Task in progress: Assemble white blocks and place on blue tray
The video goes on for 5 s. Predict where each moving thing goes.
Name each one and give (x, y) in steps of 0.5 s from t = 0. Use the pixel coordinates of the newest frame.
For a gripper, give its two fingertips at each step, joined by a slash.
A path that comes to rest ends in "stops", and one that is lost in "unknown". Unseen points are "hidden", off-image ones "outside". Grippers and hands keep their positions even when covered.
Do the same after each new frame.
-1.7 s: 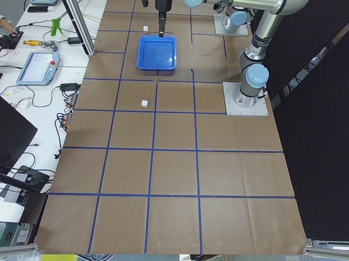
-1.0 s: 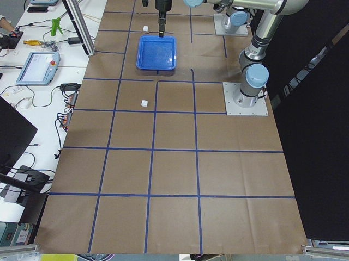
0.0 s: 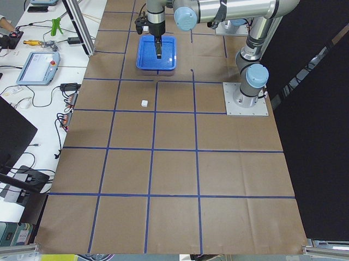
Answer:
white block: (145, 103) (145, 103) (145, 103) (145, 103) (145, 103) (145, 96) (146, 84) (147, 72) (150, 64) (155, 60) (159, 56)
white block: (146, 28) (146, 28) (146, 28) (146, 28) (146, 28) hidden hidden hidden hidden hidden (142, 20)
robot's left gripper: (159, 57)/(159, 46) (153, 82)/(156, 71) (144, 96)/(148, 85) (142, 104)/(147, 93) (144, 108)/(148, 97) (145, 105)/(147, 101) (141, 101)/(144, 97) (142, 79)/(147, 77) (150, 60)/(155, 59) (157, 54)/(161, 54) (158, 56)/(163, 56)
robot's right gripper: outside outside outside outside (151, 11)/(140, 10) (152, 22)/(141, 21) (152, 27)/(142, 26) (153, 29)/(143, 28) (152, 29)/(144, 29) (148, 28)/(144, 28) (145, 23)/(141, 22)

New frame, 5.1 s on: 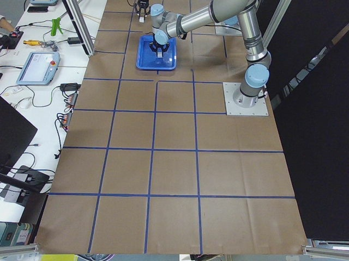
white block: (142, 20) (147, 9) hidden hidden hidden hidden (156, 43) (159, 48) (160, 50) stops
robot's left gripper: (158, 56)/(163, 56) (158, 56)/(163, 56) (154, 53)/(164, 54) (151, 45)/(162, 44) (152, 39)/(163, 34) (154, 43)/(159, 34) (158, 45)/(158, 36) (162, 44)/(161, 33) stops
robot's right gripper: (145, 21)/(141, 20) (151, 10)/(146, 9) (158, 16)/(153, 15) (159, 18)/(154, 17) (160, 22)/(156, 22) (158, 32)/(154, 32) (159, 44)/(155, 43) (162, 49)/(158, 49) (164, 52)/(159, 52) stops

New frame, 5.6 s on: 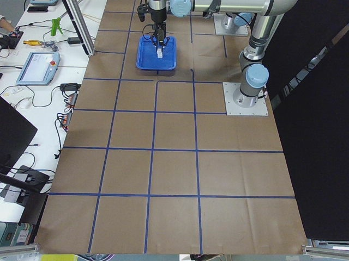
robot's right gripper: (162, 53)/(158, 52) (162, 53)/(158, 52) (163, 53)/(158, 52) (163, 53)/(158, 52) (163, 53)/(159, 53) (164, 53)/(159, 53) (164, 53)/(159, 53) (164, 54)/(159, 53) (164, 54)/(159, 53) (165, 52)/(157, 52) (162, 42)/(150, 41)

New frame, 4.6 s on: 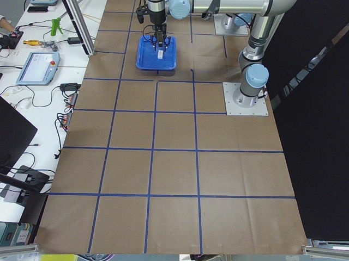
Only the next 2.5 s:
robot's right gripper: (165, 52)/(155, 51) (161, 40)/(149, 38) (163, 19)/(153, 17) (163, 3)/outside outside outside

